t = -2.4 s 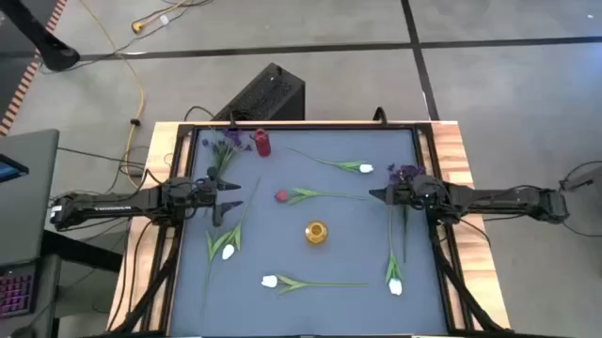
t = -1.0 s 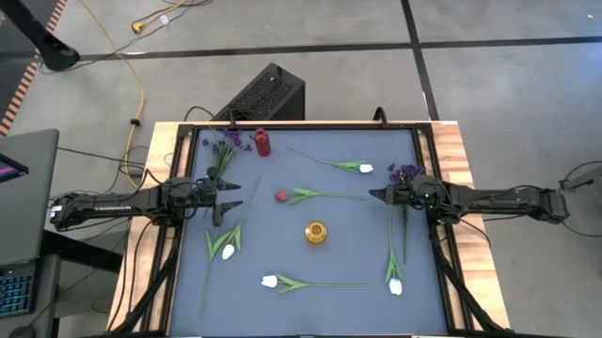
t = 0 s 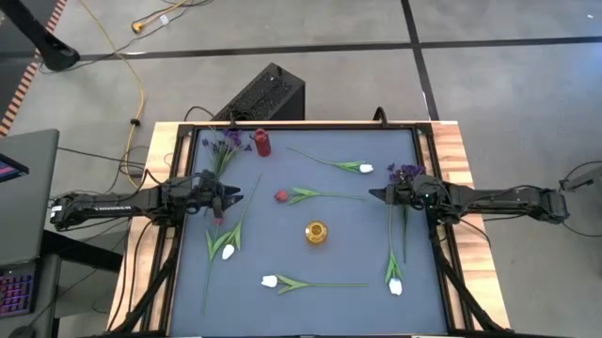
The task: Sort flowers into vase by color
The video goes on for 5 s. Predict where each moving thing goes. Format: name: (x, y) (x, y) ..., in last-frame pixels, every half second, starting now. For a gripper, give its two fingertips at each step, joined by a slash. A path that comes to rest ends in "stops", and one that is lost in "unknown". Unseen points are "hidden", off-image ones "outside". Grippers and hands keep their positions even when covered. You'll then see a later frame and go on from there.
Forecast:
white tulip: (341, 164) (341, 164) (341, 164) (341, 164) (341, 164) (341, 164) (341, 164) (347, 173) (354, 183) (335, 192) (326, 193)
robot's left gripper: (240, 190)/(243, 196) (239, 184)/(242, 188) (240, 168)/(243, 175) (252, 160)/(256, 171) (261, 160)/(267, 176) (260, 161)/(267, 176) (259, 162)/(266, 176) (259, 163)/(266, 177) (275, 164)/(278, 183) (299, 173)/(298, 192) (300, 174)/(298, 192)
robot's right gripper: (370, 191)/(370, 191) (370, 177)/(370, 177) (366, 171)/(368, 168) (365, 180)/(370, 173) (346, 168)/(352, 158) (336, 164)/(339, 154) (340, 172)/(342, 163) (353, 169)/(353, 168) (353, 187)/(353, 186) (330, 196)/(331, 195) (322, 194)/(322, 193)

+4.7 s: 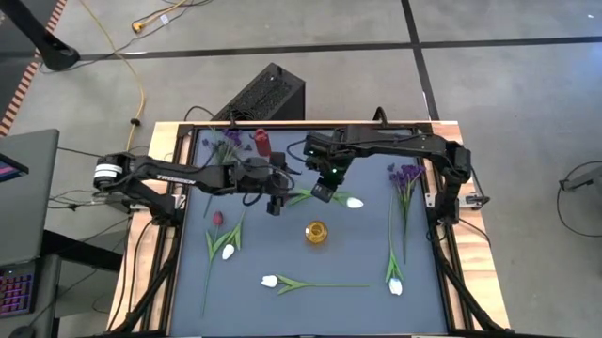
white tulip: (327, 193) (325, 192) (327, 192) (328, 192) (326, 179) (322, 149) (319, 124) (319, 124) (318, 129) (320, 131) (321, 139)
robot's left gripper: (301, 175)/(299, 193) (297, 175)/(296, 191) (295, 181)/(295, 186) (296, 185)/(296, 186) (296, 185)/(296, 185) (293, 172)/(293, 172) (298, 151)/(298, 151) (301, 163)/(301, 163) (301, 162)/(301, 162) (301, 159)/(301, 162) (284, 160)/(285, 177)
robot's right gripper: (323, 194)/(324, 193) (322, 193)/(322, 192) (322, 193)/(323, 192) (321, 196)/(324, 191) (326, 173)/(330, 163) (349, 147)/(351, 134) (343, 170)/(342, 155) (304, 163)/(303, 149) (299, 157)/(298, 147) (298, 152)/(298, 151) (312, 165)/(312, 165)

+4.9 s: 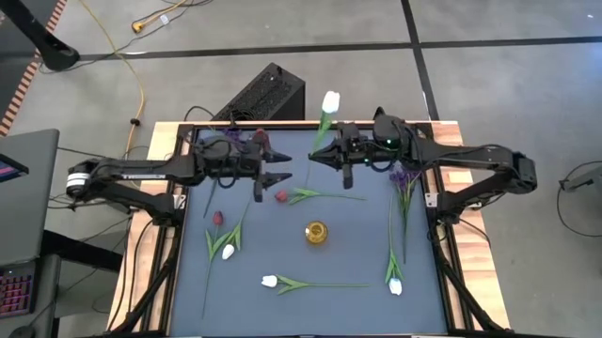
white tulip: (322, 131) (319, 167) (317, 187) (315, 196) (313, 203) (313, 198) (312, 193) stops
robot's left gripper: (290, 160)/(291, 175) (277, 163)/(278, 180) (276, 171)/(275, 188) (274, 169)/(275, 185) (274, 169)/(275, 184) stops
robot's right gripper: (310, 158)/(310, 158) (314, 198)/(314, 197) (306, 207)/(306, 207) (309, 217)/(309, 216) (310, 218)/(310, 218) (311, 217)/(312, 215) (325, 236)/(326, 227) (392, 251)/(387, 241) (401, 252)/(391, 245) (398, 249)/(388, 245) (395, 251)/(390, 250)

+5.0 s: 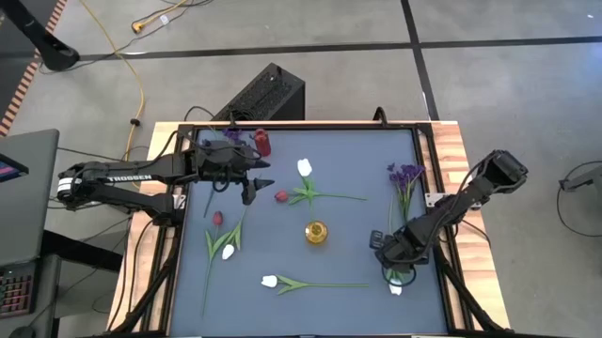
white tulip: (392, 259) (386, 263) (366, 256) (360, 223) (345, 213) (332, 215) (319, 219) (309, 226) (305, 225) (303, 220) (300, 215)
robot's left gripper: (270, 166)/(273, 181) (269, 166)/(273, 181) (269, 166)/(273, 180) (269, 168)/(273, 182) (268, 177)/(271, 192) stops
robot's right gripper: (395, 251)/(390, 250) (386, 254)/(386, 254) (369, 252)/(369, 252) (352, 224)/(352, 223) (331, 220)/(331, 220) (323, 215)/(323, 214) (318, 218)/(318, 218) (309, 223)/(309, 222) (306, 224)/(306, 224) (304, 219)/(304, 218) (307, 218)/(307, 216)

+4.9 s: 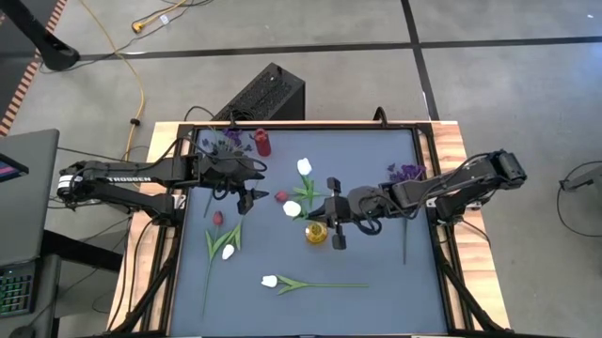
white tulip: (301, 216) (294, 211) (288, 206) (287, 209) (287, 210) (286, 216) (286, 218) (287, 209) stops
white tulip: (302, 284) (302, 284) (302, 284) (302, 284) (302, 284) (302, 284) (302, 284) (302, 284) (302, 284) (303, 272) (302, 250)
robot's left gripper: (264, 179)/(268, 193) (264, 179)/(268, 193) (264, 179)/(268, 194) (258, 182)/(261, 197) (247, 191)/(252, 204) (247, 202)/(253, 216) (250, 220)/(254, 234) (250, 222)/(254, 237) (251, 220)/(255, 235) (252, 219)/(256, 233) (271, 230)/(271, 245)
robot's right gripper: (307, 218)/(307, 217) (308, 219)/(308, 211) (322, 234)/(321, 220) (331, 250)/(329, 236) (341, 264)/(340, 250) (336, 291)/(333, 277) (318, 291)/(318, 278) (309, 288)/(310, 279) (317, 290)/(317, 289) (322, 278)/(322, 278) (318, 262)/(318, 262)

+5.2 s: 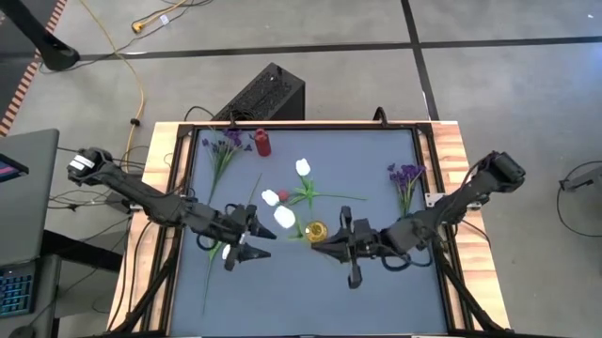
white tulip: (302, 236) (287, 224) (284, 223) (283, 220) (283, 220) (283, 213) (273, 215) (267, 215) (269, 216) (269, 216) (276, 205)
robot's left gripper: (276, 239)/(271, 255) (282, 234)/(276, 253) (296, 232)/(291, 252) (295, 233)/(292, 247) (294, 235)/(294, 237) (294, 236)/(294, 236) (295, 235)/(295, 235) (295, 233)/(295, 233) (295, 233)/(295, 233) (295, 234)/(295, 234) (295, 234)/(295, 238)
robot's right gripper: (312, 248)/(312, 248) (293, 237)/(293, 237) (289, 233)/(289, 233) (289, 228)/(289, 228) (289, 229)/(289, 227) (289, 229)/(289, 225) (291, 240)/(291, 232) (319, 243)/(318, 226) (305, 245)/(306, 231) (304, 241)/(305, 235) (302, 235)/(302, 235)

